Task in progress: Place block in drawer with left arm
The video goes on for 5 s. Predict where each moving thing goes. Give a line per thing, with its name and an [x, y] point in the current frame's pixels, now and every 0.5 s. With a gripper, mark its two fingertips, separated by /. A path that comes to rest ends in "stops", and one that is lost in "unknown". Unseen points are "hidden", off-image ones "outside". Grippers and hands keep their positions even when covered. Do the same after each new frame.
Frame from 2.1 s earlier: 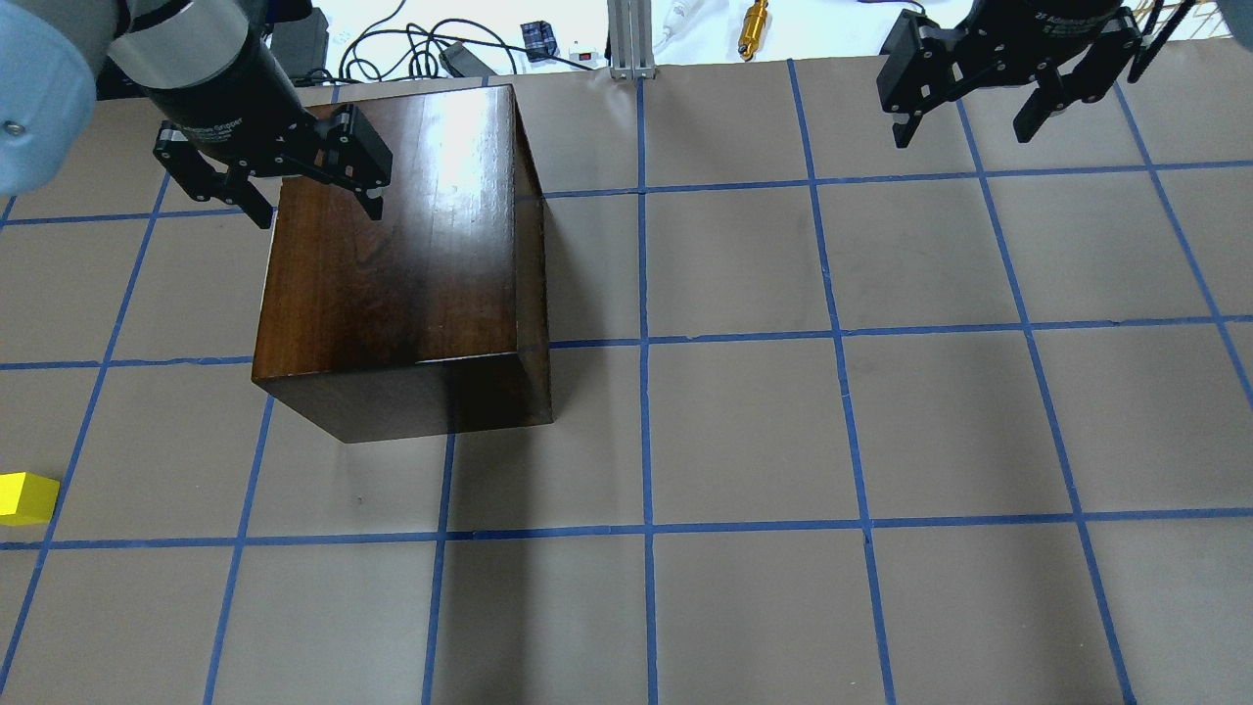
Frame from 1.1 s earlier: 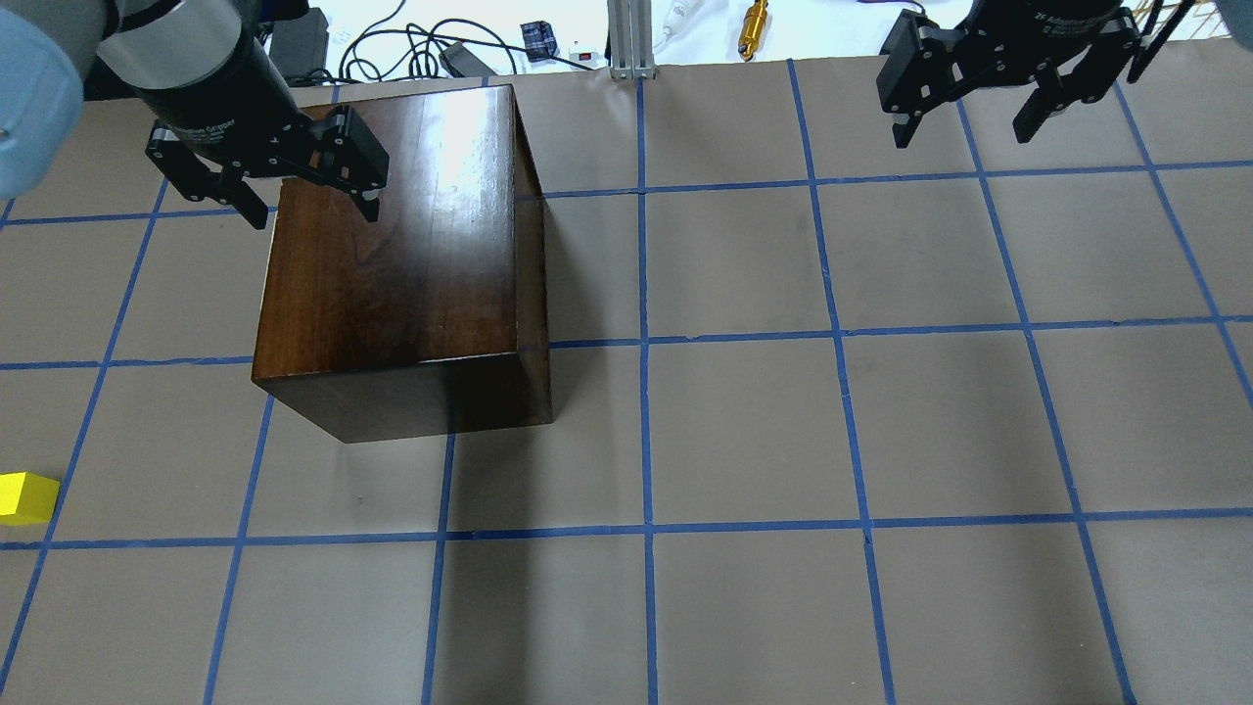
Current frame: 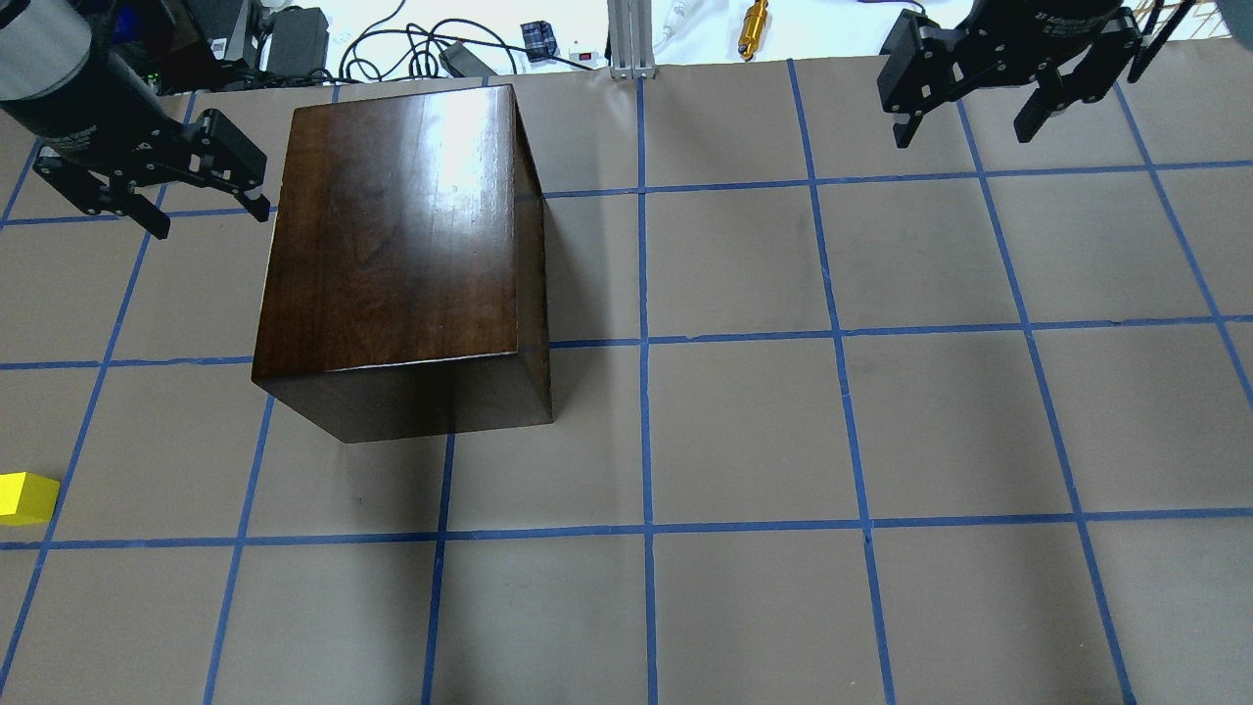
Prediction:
left gripper: [161, 233]/[264, 215] [131, 257]/[223, 239] [154, 278]/[231, 256] [187, 285]/[258, 262] [196, 287]/[264, 263] [202, 288]/[267, 263] [213, 288]/[271, 259] [218, 291]/[273, 259] [227, 298]/[276, 260] [222, 296]/[272, 262] [205, 296]/[256, 262]

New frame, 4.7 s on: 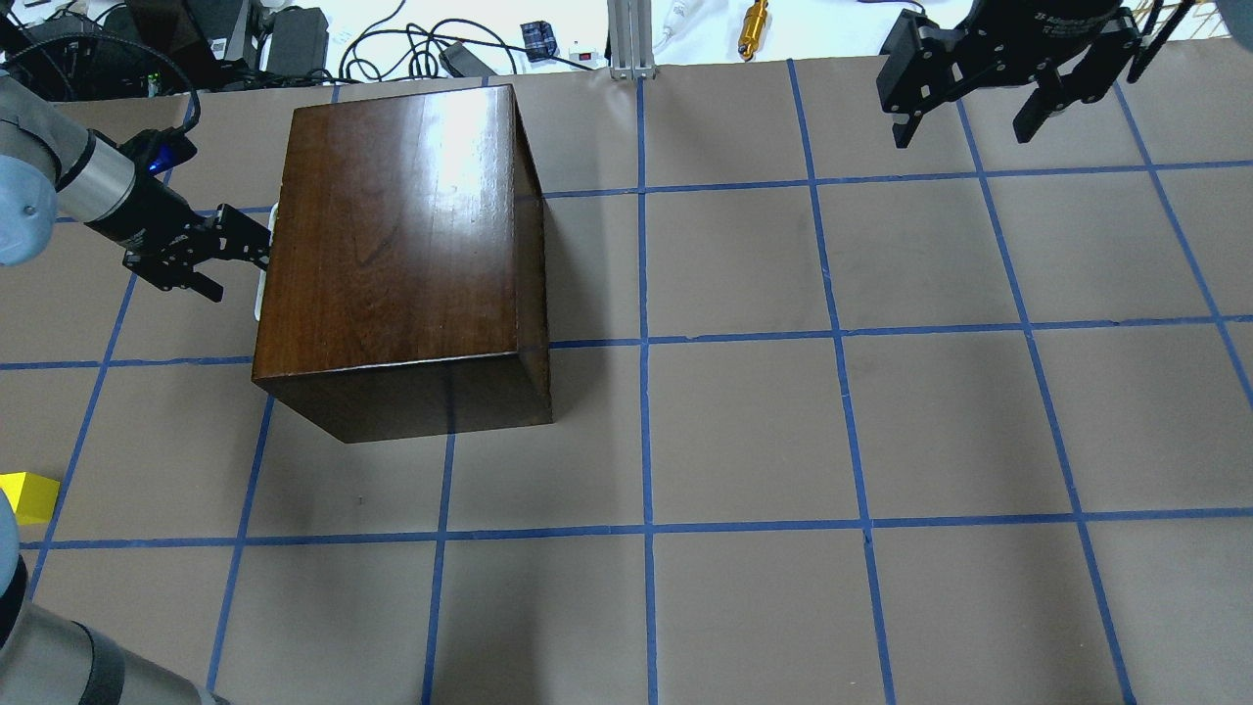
wooden drawer: [374, 266] [348, 269] [321, 270] [302, 272] [283, 274] [268, 274] [259, 276] stops
left gripper: [219, 296]/[270, 262] [194, 296]/[245, 263] [168, 302]/[219, 268] [148, 305]/[198, 273] [127, 308]/[176, 279] [112, 308]/[161, 282] [83, 302]/[142, 281] outside outside outside outside

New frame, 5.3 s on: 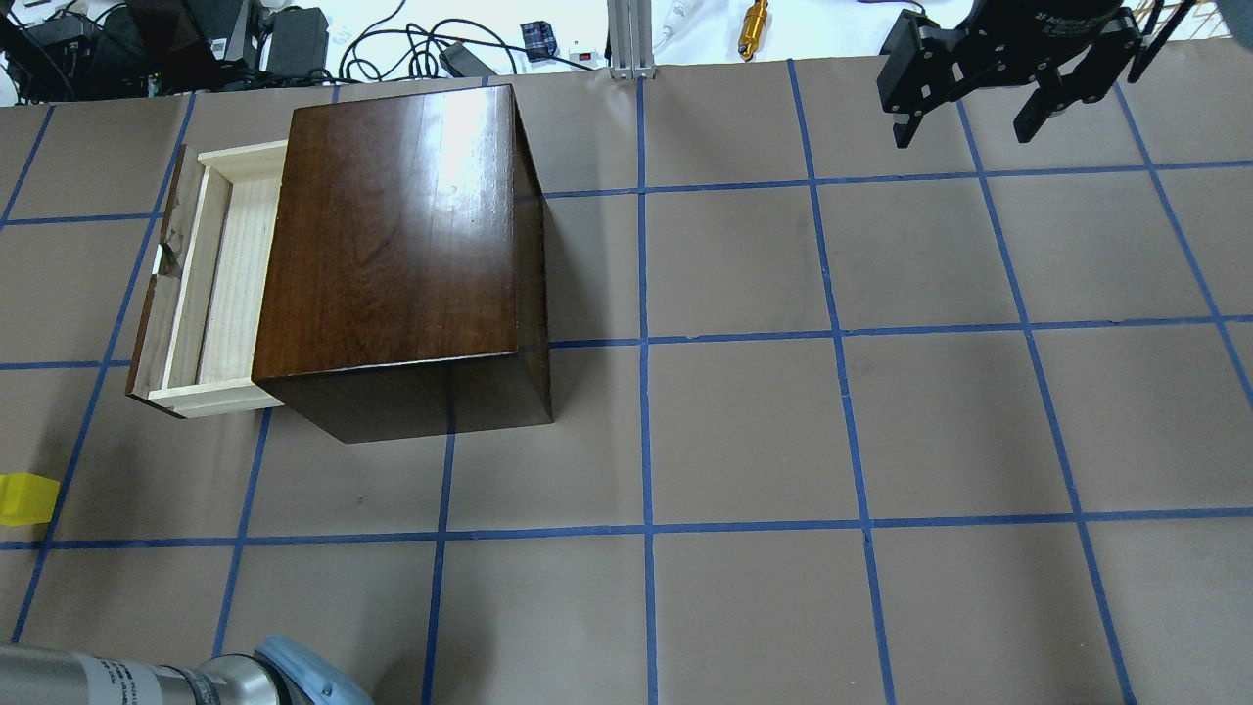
left gripper: outside [0, 535]/[8, 454] [2, 532]/[19, 451] [7, 531]/[26, 453] [11, 530]/[30, 456] [22, 526]/[39, 463] [27, 517]/[41, 470] [27, 517]/[41, 470] outside outside outside

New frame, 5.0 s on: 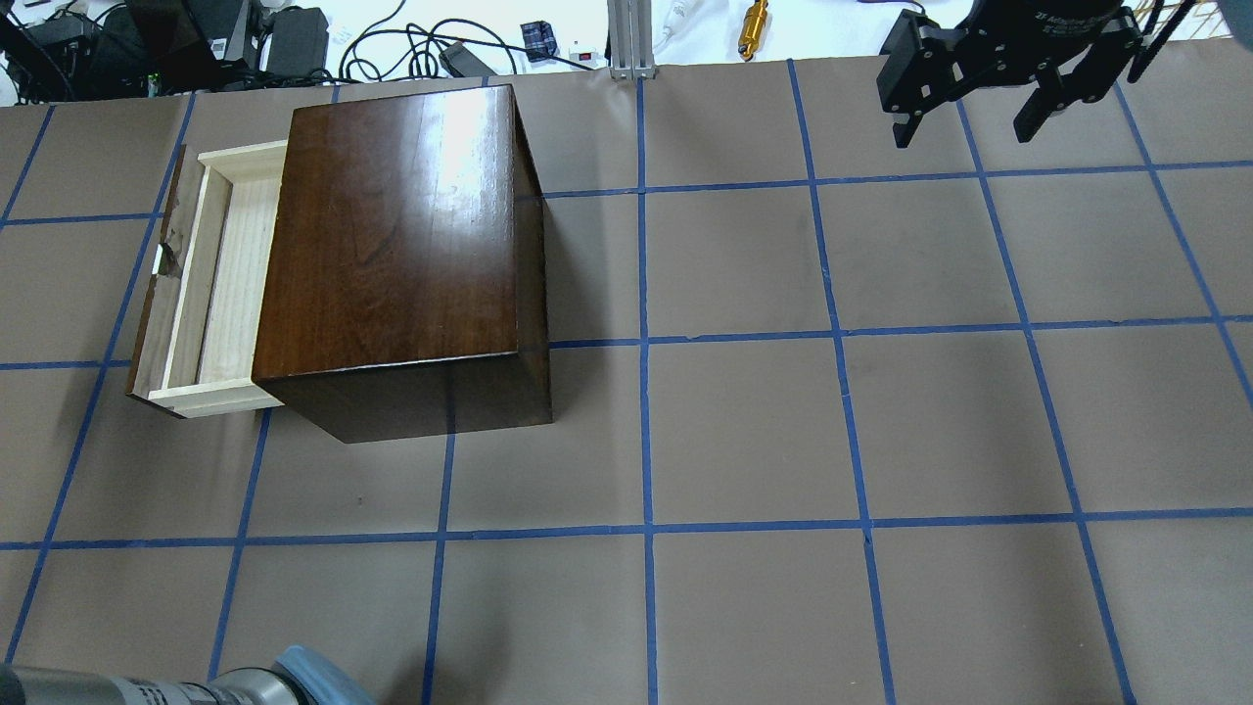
yellow block: hidden [51, 252] [147, 232] [178, 239] [206, 248] [222, 260] [241, 272] stops
left gripper: outside [50, 281]/[61, 221] [150, 259]/[157, 203] [182, 264]/[187, 210] [210, 273]/[213, 221] [225, 283]/[228, 232] [241, 292]/[249, 241] [229, 288]/[240, 217] [219, 263]/[218, 193] [247, 233]/[211, 169] [310, 224]/[238, 172]

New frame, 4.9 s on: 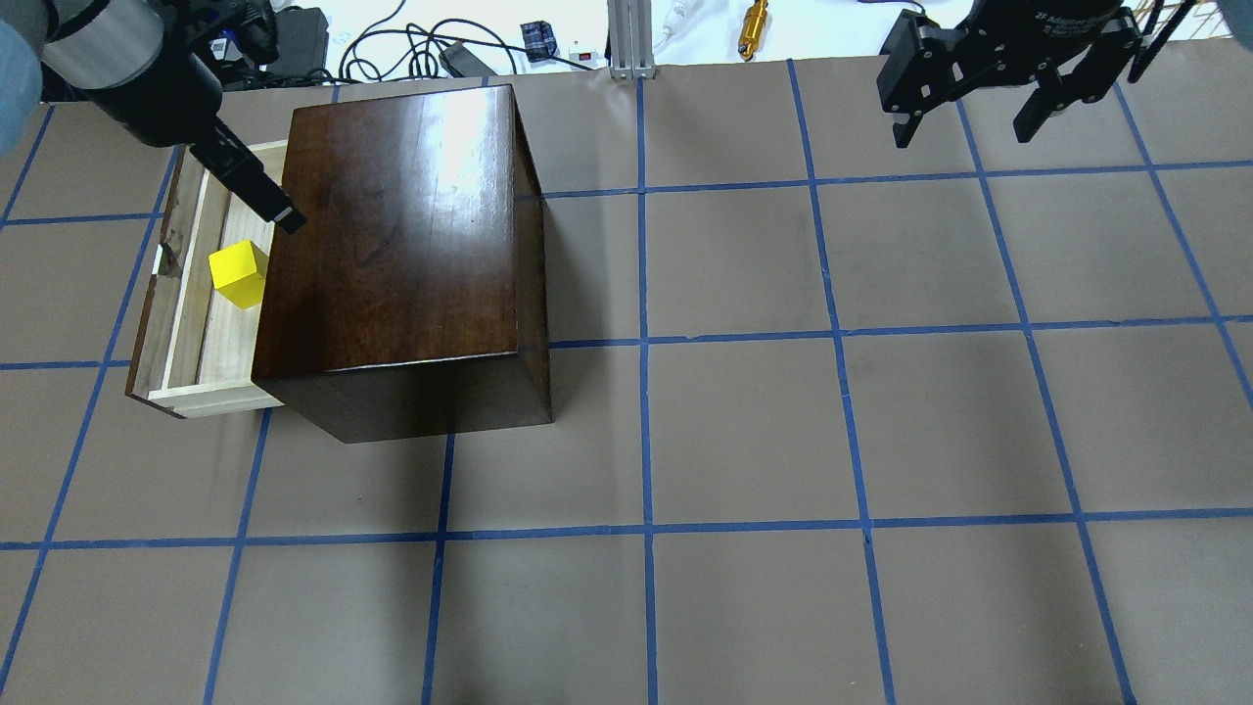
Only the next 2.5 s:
left gripper: [298, 227]/[229, 166] [339, 215]/[256, 183] [368, 200]/[270, 188] [395, 201]/[291, 197] stops

